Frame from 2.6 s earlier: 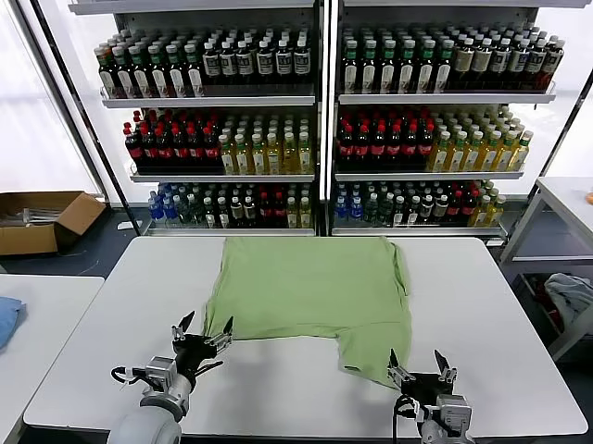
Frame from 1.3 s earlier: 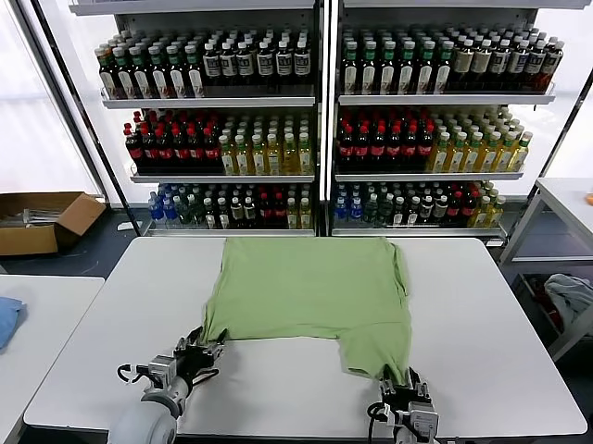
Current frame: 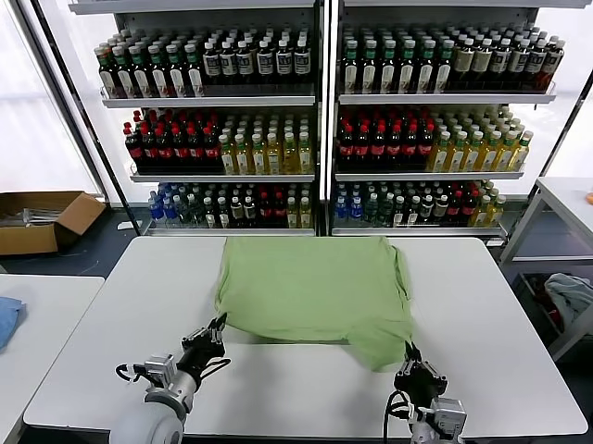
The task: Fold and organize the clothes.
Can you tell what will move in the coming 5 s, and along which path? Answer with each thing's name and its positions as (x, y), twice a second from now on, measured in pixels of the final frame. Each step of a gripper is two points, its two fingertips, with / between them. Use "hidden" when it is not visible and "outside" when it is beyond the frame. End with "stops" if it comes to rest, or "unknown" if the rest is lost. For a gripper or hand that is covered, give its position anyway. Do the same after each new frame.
light green polo shirt: (316, 291) (316, 276) (314, 267) (313, 265) (314, 266) (314, 266) (313, 266) (313, 266) (313, 269) (312, 274) (311, 279)
robot's left gripper: (225, 310)/(227, 310) (226, 277)/(228, 277) (231, 255)/(232, 255) (234, 252)/(237, 252) (214, 251)/(234, 250) (206, 259)/(237, 259) (205, 273)/(236, 274) (207, 277)/(237, 278) (220, 285)/(232, 286) (226, 290)/(228, 290) (221, 301)/(223, 301)
robot's right gripper: (412, 333)/(409, 333) (409, 284)/(407, 284) (401, 253)/(399, 253) (398, 249)/(390, 249) (405, 246)/(378, 242) (423, 254)/(389, 248) (430, 288)/(395, 284) (421, 294)/(391, 291) (405, 298)/(394, 297) (401, 305)/(399, 305) (406, 318)/(403, 317)

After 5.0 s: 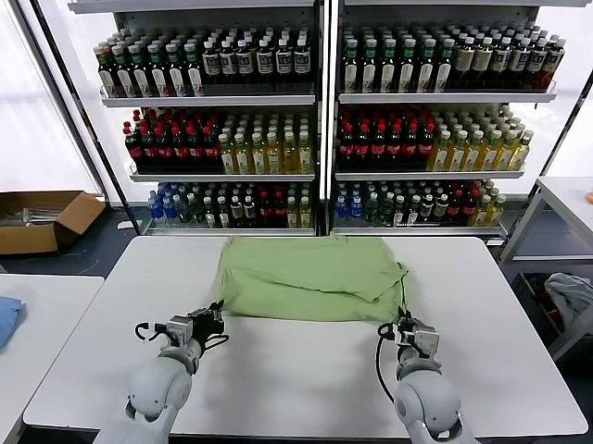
light green polo shirt: (311, 279) (316, 310) (317, 322) (316, 322) (316, 322) (315, 322) (314, 323) (312, 322) (311, 321) stops
robot's left gripper: (221, 301)/(223, 301) (212, 334)/(214, 334) (207, 350)/(226, 353) (190, 295)/(231, 302) (197, 262)/(232, 269) (212, 264)/(243, 269) (218, 261)/(248, 267) (216, 263)/(245, 268) (217, 268)/(242, 272) (230, 275)/(238, 276) (235, 267)/(237, 267)
robot's right gripper: (406, 318)/(403, 317) (415, 361)/(411, 361) (438, 379)/(414, 375) (481, 313)/(434, 309) (450, 262)/(412, 267) (422, 258)/(389, 260) (396, 249)/(366, 250) (385, 247)/(357, 248) (380, 255)/(355, 256) (375, 264)/(367, 264) (378, 257)/(376, 257)

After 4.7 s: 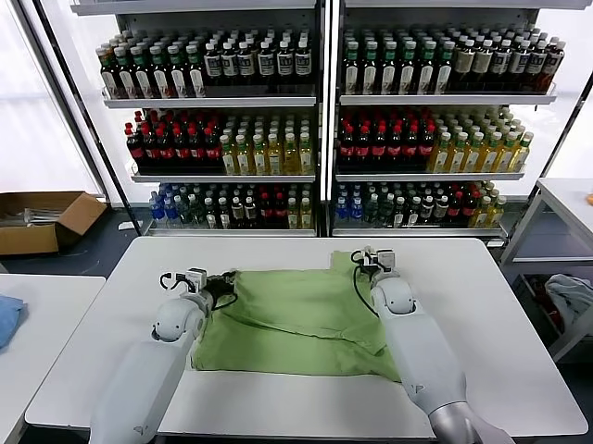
light green polo shirt: (309, 320) (306, 317) (305, 315) (306, 327) (308, 335) (309, 336) (309, 336) (309, 336) (309, 336) (299, 334) (230, 325)
robot's left gripper: (234, 274)/(236, 274) (232, 259)/(234, 259) (224, 260)/(226, 260) (229, 284)/(230, 285) (228, 301)/(230, 302) (224, 301)/(238, 304) (203, 299)/(237, 305) (203, 308)/(236, 310) (215, 316)/(230, 316) (212, 314)/(214, 314) (119, 285)/(121, 285)
robot's right gripper: (374, 265)/(371, 265) (379, 248)/(377, 248) (390, 252)/(387, 252) (397, 290)/(395, 290) (403, 312)/(401, 312) (410, 325)/(400, 325) (434, 312)/(399, 313) (438, 303)/(396, 304) (442, 299)/(399, 300) (446, 294)/(402, 295) (439, 286)/(396, 287)

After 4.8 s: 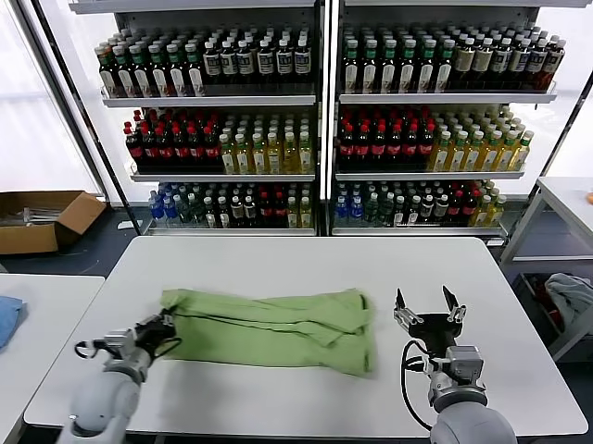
light green polo shirt: (269, 330) (171, 317) (211, 320) (223, 320) (233, 319) stops
robot's left gripper: (170, 301)/(173, 301) (84, 270)/(87, 271) (177, 285)/(180, 286) (248, 294)/(250, 294) (268, 295)/(272, 296) (285, 304)/(307, 307) (252, 271)/(282, 269) (182, 281)/(215, 284) (175, 297)/(207, 299) (190, 309)/(213, 310) (202, 308)/(208, 308)
robot's right gripper: (442, 289)/(398, 291) (444, 284)/(400, 285) (451, 290)/(405, 290) (455, 305)/(409, 304) (452, 312)/(406, 311) (451, 310)/(406, 309) (445, 307)/(401, 307) (439, 300)/(396, 300) (432, 304)/(390, 304) stops

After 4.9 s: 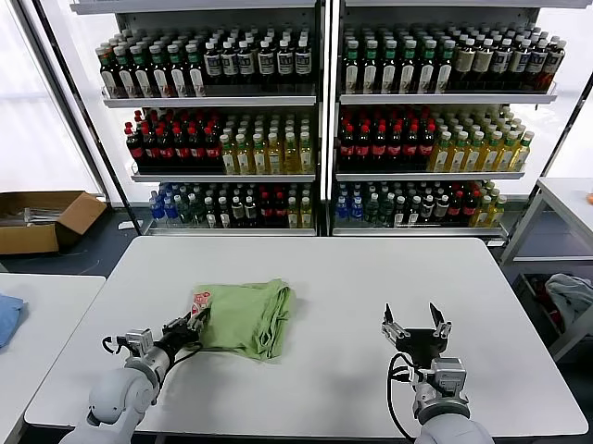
light green polo shirt: (237, 318) (211, 311) (119, 292) (167, 296) (216, 300) (256, 304) (264, 309) (272, 313) (275, 314) (274, 314) (292, 312)
robot's left gripper: (201, 310)/(210, 310) (173, 294)/(175, 294) (80, 264)/(83, 264) (132, 261)/(134, 261) (245, 278)/(247, 278) (296, 284)/(306, 287) (297, 271)/(327, 274) (240, 271)/(275, 275) (208, 278)/(243, 279) stops
robot's right gripper: (430, 307)/(388, 307) (430, 302)/(388, 302) (429, 301)/(387, 301) (440, 310)/(398, 309) (444, 319)/(401, 318) (439, 323)/(397, 321) (426, 328)/(386, 324) (370, 322)/(337, 314) (337, 312)/(309, 306) (324, 317)/(314, 314) (338, 307)/(336, 307)

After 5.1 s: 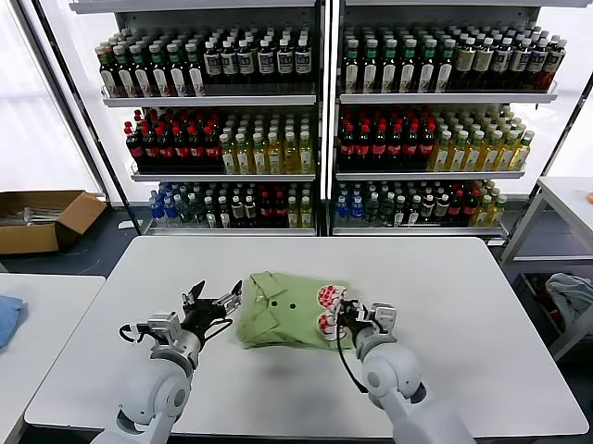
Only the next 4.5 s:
light green polo shirt: (295, 312) (335, 300) stops
robot's left gripper: (206, 281)/(241, 280) (212, 282)/(247, 281) (217, 285)/(252, 285) (214, 292)/(249, 291) (214, 298)/(250, 298) (204, 289)/(240, 288) (202, 281)/(241, 281) stops
robot's right gripper: (343, 304)/(341, 303) (385, 287)/(379, 287) (381, 290)/(355, 292) (384, 303)/(350, 300) (387, 308)/(354, 304) (415, 289)/(379, 285) (471, 291)/(426, 291) (477, 294)/(430, 294) (477, 298)/(429, 299) (477, 299)/(429, 299)

